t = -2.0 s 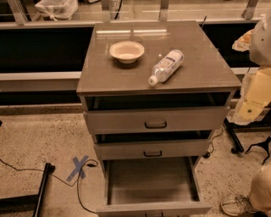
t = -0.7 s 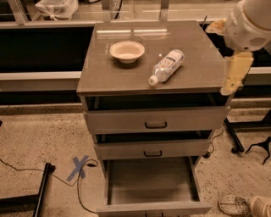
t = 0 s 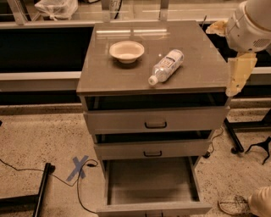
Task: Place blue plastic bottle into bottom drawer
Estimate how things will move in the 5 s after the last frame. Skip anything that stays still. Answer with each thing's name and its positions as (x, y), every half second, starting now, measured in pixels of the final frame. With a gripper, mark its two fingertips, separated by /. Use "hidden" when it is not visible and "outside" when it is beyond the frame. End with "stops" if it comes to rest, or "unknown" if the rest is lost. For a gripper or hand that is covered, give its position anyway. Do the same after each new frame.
robot gripper with yellow fingers: (207, 32)/(229, 95) (196, 38)/(220, 98) (185, 43)/(212, 101) (174, 47)/(205, 99) (162, 45)/(199, 89) (149, 44)/(193, 79) (139, 47)/(187, 71) (141, 47)/(186, 70) (144, 55)/(181, 74) (153, 62)/(174, 76) (156, 62)/(174, 75)

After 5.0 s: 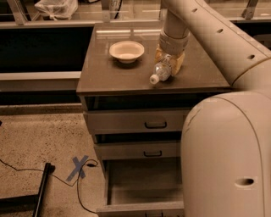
clear plastic water bottle: (169, 65) (185, 59) (191, 57) (194, 56) (207, 52) (217, 61) (219, 72) (215, 76) (215, 81) (216, 87) (216, 92)
robot gripper with yellow fingers: (156, 62)/(174, 75) (172, 55)/(190, 70) (178, 51)/(195, 68) (182, 50)/(196, 67) (196, 48)/(207, 65) (207, 54)/(215, 73) (211, 64)/(217, 84) (207, 67)/(213, 87) (207, 71)/(212, 92) (208, 76)/(213, 97) (209, 81)/(213, 102)

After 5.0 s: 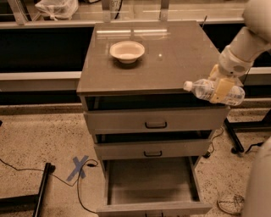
clear plastic water bottle: (216, 92) (225, 89) (234, 86) (238, 90) (234, 106) (229, 122) (226, 129) (217, 134) (208, 143) (204, 147) (204, 147)
robot gripper with yellow fingers: (209, 81)/(213, 102) (218, 78)/(220, 98) (227, 76)/(228, 95) (232, 80)/(232, 98) (230, 97)/(229, 115) (228, 114)/(226, 132) (225, 121)/(224, 139) (217, 127)/(214, 143) (210, 136)/(207, 152) (206, 140)/(203, 155) (205, 141)/(202, 156)

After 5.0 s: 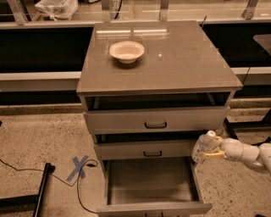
clear plastic water bottle: (204, 147) (204, 154) (205, 161) (199, 164) (193, 167) (189, 169) (186, 169) (182, 174) (178, 179) (175, 180) (173, 181)
robot gripper with yellow fingers: (205, 141)/(202, 156) (205, 148)/(202, 161) (205, 156)/(202, 167) (199, 158)/(197, 171) (193, 159)/(192, 174) (188, 162)/(187, 177) (185, 161)/(185, 177) (181, 167)/(181, 182) (177, 172)/(177, 188) (174, 173)/(174, 190) (172, 174)/(171, 191)

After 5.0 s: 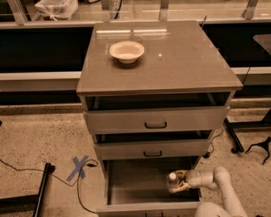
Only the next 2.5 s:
robot gripper with yellow fingers: (172, 174)/(171, 191) (171, 173)/(170, 189) (169, 169)/(168, 185) (171, 165)/(170, 189) (173, 162)/(173, 193) (174, 159)/(174, 196)

